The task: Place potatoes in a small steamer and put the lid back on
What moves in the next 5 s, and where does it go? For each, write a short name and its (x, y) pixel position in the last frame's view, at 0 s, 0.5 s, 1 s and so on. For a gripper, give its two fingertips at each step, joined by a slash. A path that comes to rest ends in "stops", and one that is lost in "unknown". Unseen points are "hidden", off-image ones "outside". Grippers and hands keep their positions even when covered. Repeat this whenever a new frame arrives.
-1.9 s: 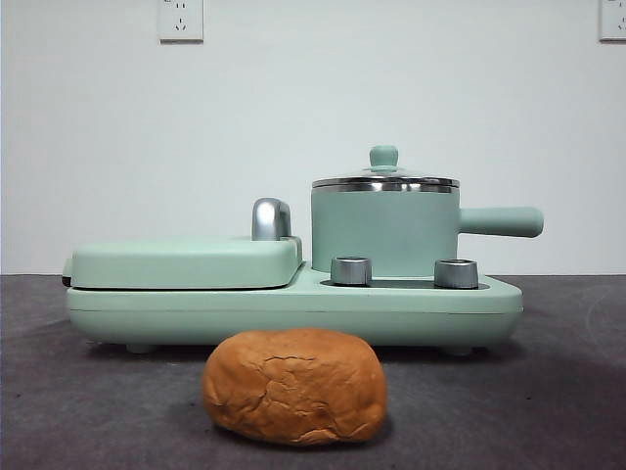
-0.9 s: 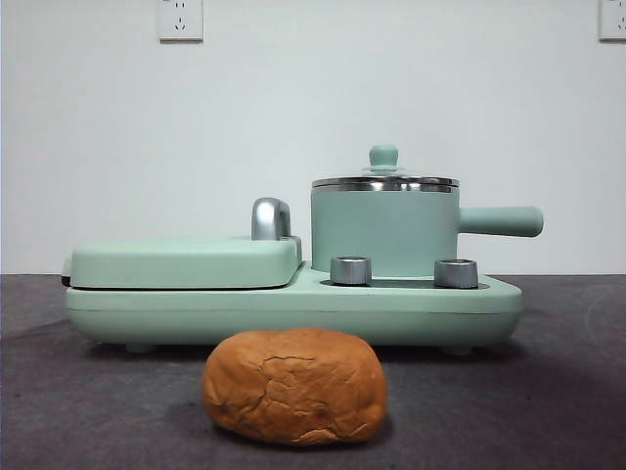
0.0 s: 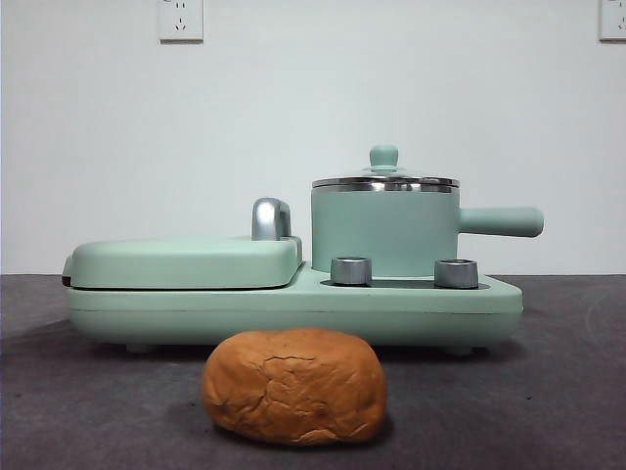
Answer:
left gripper: outside outside outside outside outside (283, 64)/(318, 48) (354, 92)/(390, 79) (383, 137)/(419, 128) (380, 160)/(413, 153) (384, 164)/(403, 158) (387, 164)/(401, 161)

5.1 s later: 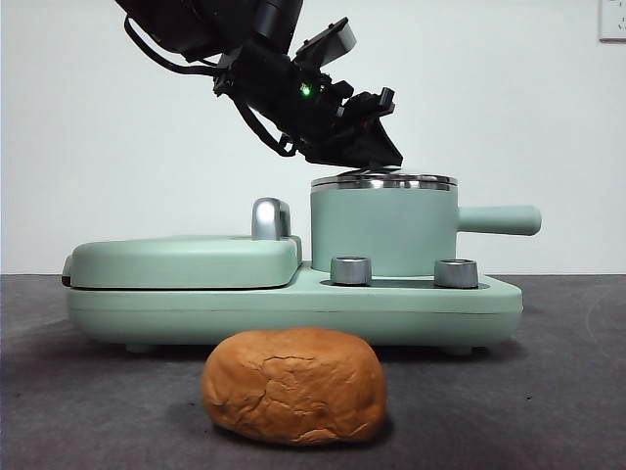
glass lid with green knob: (384, 171) (381, 164) (351, 80) (278, 35) (193, 38) (139, 17) (130, 3) (127, 6) stops
brown potato: (294, 387) (294, 387) (294, 387) (294, 387) (294, 387) (294, 387) (304, 388) (325, 391) (385, 243) (382, 94) (378, 115)
left gripper: (388, 164)/(401, 162) (386, 156)/(398, 153) (356, 60)/(369, 54) (286, 10)/(299, 3) (202, 14)/(215, 8) (156, 3)/(170, 0) outside outside outside outside outside
right gripper: outside outside outside outside (499, 83)/(523, 101) (371, 188)/(390, 202) (317, 289)/(334, 292) (336, 364)/(362, 350) (385, 240)/(427, 231) (373, 86)/(423, 88) (368, 110)/(411, 111)

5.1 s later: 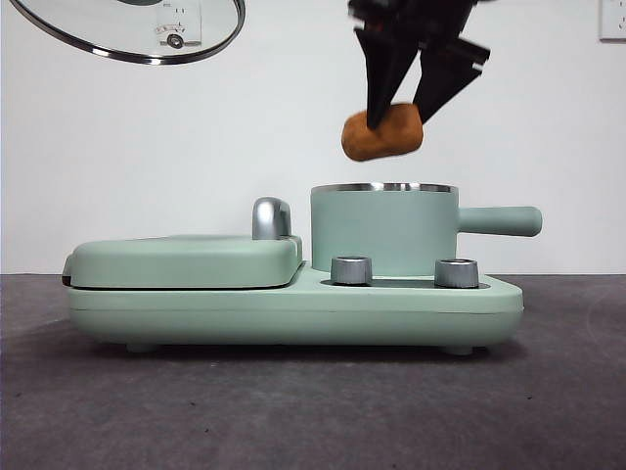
glass lid with green knob: (126, 7) (126, 7) (126, 7) (126, 7) (131, 4) (165, 4) (253, 30) (334, 82) (368, 122) (387, 147) (386, 163)
brown potato: (382, 132) (386, 176) hidden hidden hidden hidden hidden hidden hidden hidden hidden
left gripper: outside outside outside outside outside outside (308, 27)/(322, 21) (339, 61)/(353, 55) (374, 104)/(388, 99) (393, 134)/(407, 129) (393, 154)/(406, 150)
right gripper: (373, 129)/(413, 128) (375, 192)/(414, 191) (368, 204)/(408, 207) (385, 107)/(434, 119) (457, 25)/(511, 47) (516, 11)/(569, 30) outside outside outside outside outside

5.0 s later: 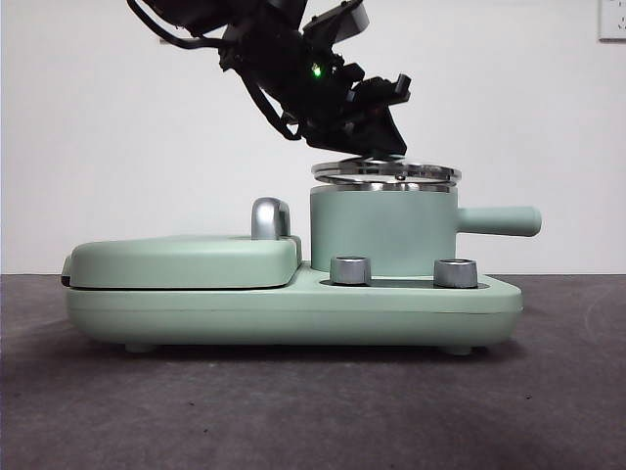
left gripper: (393, 155)/(406, 151) (394, 159)/(407, 156) (393, 160)/(406, 157) (388, 162)/(401, 161) (390, 162)/(403, 159) (396, 159)/(408, 155) (396, 163)/(410, 159) (392, 163)/(405, 160) (387, 165)/(402, 162) (379, 156)/(403, 152) (346, 107)/(382, 94)

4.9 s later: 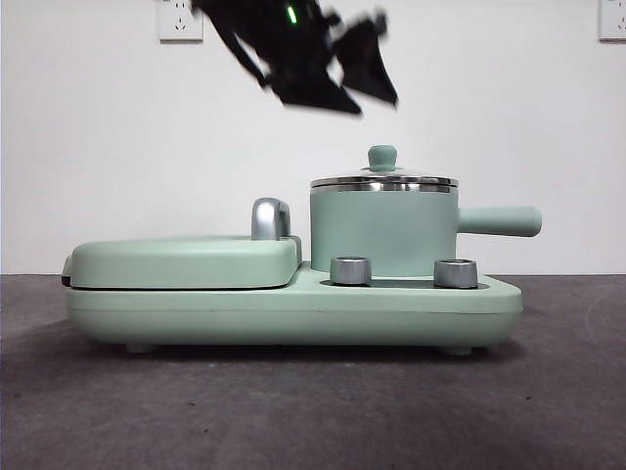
left gripper: (362, 114)/(397, 104) (286, 81)/(322, 58) (179, 88)/(218, 57) (76, 88)/(114, 54) (23, 90)/(36, 73) (5, 81)/(11, 69) outside outside outside outside outside

